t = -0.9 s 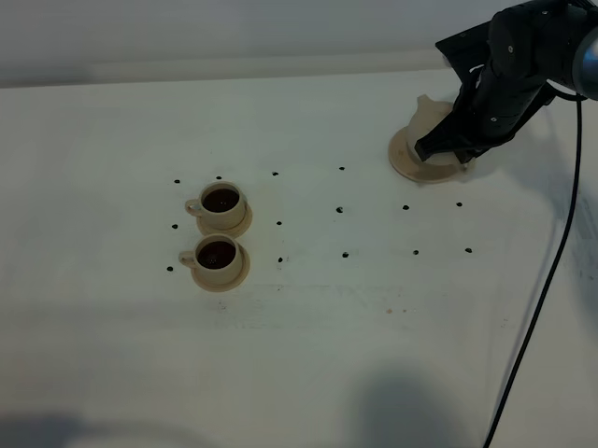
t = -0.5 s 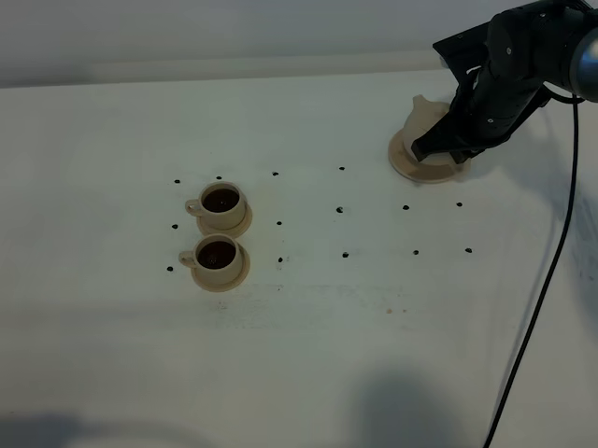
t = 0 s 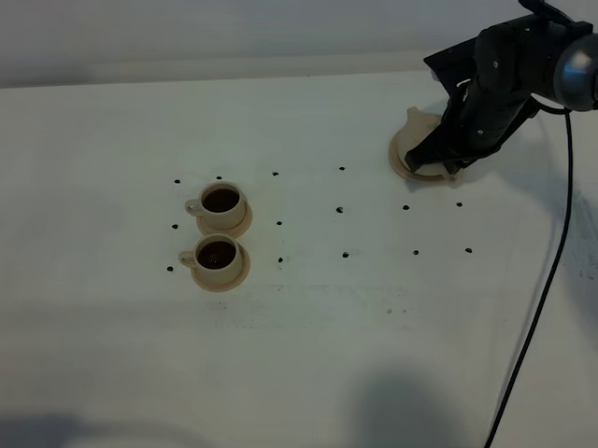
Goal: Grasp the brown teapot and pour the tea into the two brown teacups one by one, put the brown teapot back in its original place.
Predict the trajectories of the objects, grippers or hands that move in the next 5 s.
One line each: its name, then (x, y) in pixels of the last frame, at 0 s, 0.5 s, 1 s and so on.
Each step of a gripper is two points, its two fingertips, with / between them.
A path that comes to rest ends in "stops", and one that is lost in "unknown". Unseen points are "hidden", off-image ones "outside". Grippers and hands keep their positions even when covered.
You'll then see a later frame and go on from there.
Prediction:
black robot gripper: (412, 167)/(451, 171) (411, 165)/(449, 169) (410, 162)/(435, 171) (406, 149)/(428, 161) (407, 129)/(432, 143) (446, 105)/(468, 120) (526, 118)/(556, 135) outside outside outside outside

